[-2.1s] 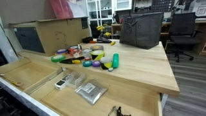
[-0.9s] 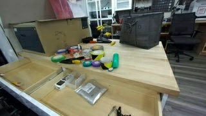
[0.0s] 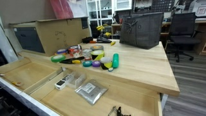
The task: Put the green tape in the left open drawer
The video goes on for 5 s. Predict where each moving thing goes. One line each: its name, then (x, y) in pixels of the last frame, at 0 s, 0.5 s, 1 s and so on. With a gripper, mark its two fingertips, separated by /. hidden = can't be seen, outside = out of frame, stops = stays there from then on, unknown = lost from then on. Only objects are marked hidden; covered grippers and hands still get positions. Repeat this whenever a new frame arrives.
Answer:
gripper: outside outside (5, 28)/(7, 24) (30, 29)/(31, 25) (34, 30)/(35, 26) (37, 36)/(38, 32) (43, 48)/(45, 44) (49, 53)/(50, 49) (51, 57)/(53, 54) (55, 58)/(57, 55) (56, 60)/(58, 58)

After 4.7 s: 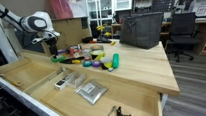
green tape roll: (58, 58) (58, 58) (58, 58) (53, 59) (44, 59) (34, 58) (25, 57) (25, 57) (26, 56) (23, 58) (20, 61)
gripper: (56, 58)/(57, 56) (57, 62)/(58, 59) (59, 61)/(59, 60) (55, 61)/(56, 60) (45, 62)/(45, 61) (36, 60)/(36, 60) (27, 59)/(26, 59) (27, 59)/(26, 59) (31, 57)/(30, 56) (30, 57)/(28, 57) (26, 59)/(24, 60)

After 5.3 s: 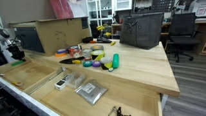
green tape roll: (18, 63) (14, 66) (10, 70) (7, 73) stops
gripper: (25, 61)/(23, 62) (17, 64)/(15, 65) (15, 68)/(13, 69) (13, 70)/(11, 72) (12, 69)/(10, 71) (12, 63)/(4, 67) (24, 54)/(17, 58) (25, 59)/(22, 60) (22, 64)/(22, 64) (24, 69)/(24, 69) (18, 71)/(18, 71)

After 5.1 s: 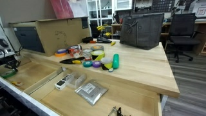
gripper: (17, 72)/(17, 72) (17, 73)/(16, 73) (14, 74)/(14, 74) (8, 74)/(7, 74) (6, 70)/(6, 70) (9, 54)/(9, 54) (13, 47)/(13, 47) (16, 45)/(16, 45) (19, 45)/(19, 45) (13, 49)/(13, 49) (13, 48)/(13, 48)

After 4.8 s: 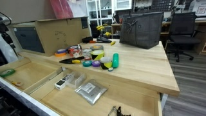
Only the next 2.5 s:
gripper: (14, 48)/(14, 48) (13, 48)/(13, 48) (25, 44)/(24, 44) (34, 40)/(33, 41) (38, 34)/(34, 36) (36, 28)/(28, 29)

